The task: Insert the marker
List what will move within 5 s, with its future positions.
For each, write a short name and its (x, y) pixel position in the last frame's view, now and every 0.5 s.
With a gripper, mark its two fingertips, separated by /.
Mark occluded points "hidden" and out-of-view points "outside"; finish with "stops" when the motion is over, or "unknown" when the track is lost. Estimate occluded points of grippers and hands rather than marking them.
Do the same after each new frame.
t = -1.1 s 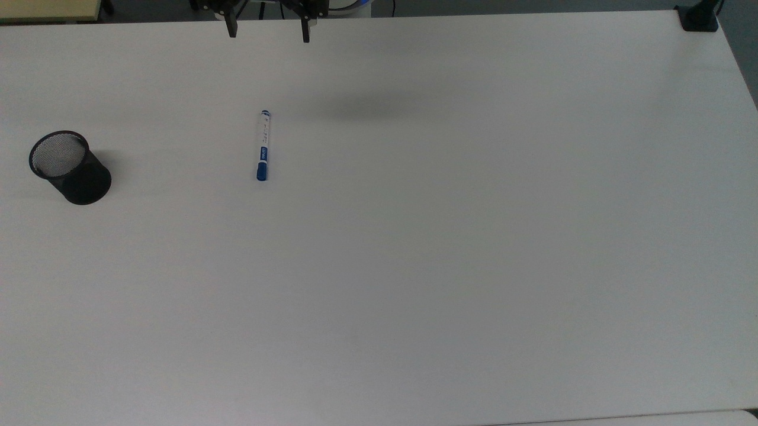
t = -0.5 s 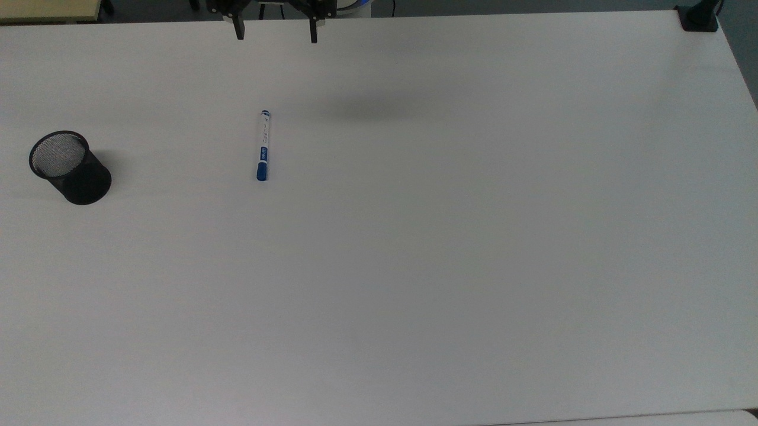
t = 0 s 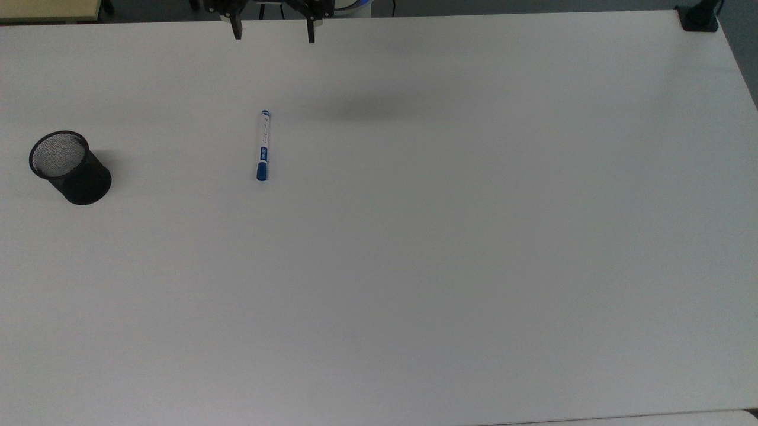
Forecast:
blue and white marker: (264, 146) (264, 146) (264, 146) (264, 146) (264, 146) (267, 146) (202, 123) (71, 129) (6, 155) (30, 169) (45, 168)
gripper: (242, 35)/(308, 38) (229, 40)/(294, 36) (220, 99)/(279, 98) (225, 147)/(276, 152) (236, 168)/(280, 177) (257, 178)/(266, 180) (180, 146)/(190, 150) (27, 137)/(36, 142) outside outside/(5, 187) (14, 176)/(23, 181)

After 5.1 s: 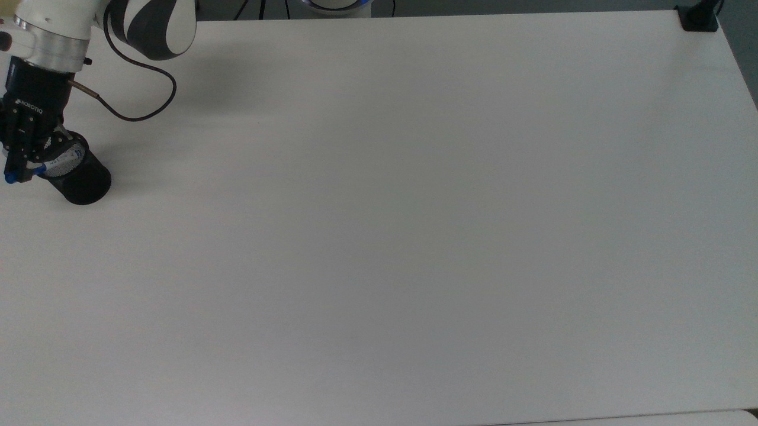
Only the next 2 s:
gripper: (12, 175)/(22, 180) outside/(21, 166) (62, 82)/(119, 106) (200, 52)/(261, 69) (227, 59)/(290, 68)

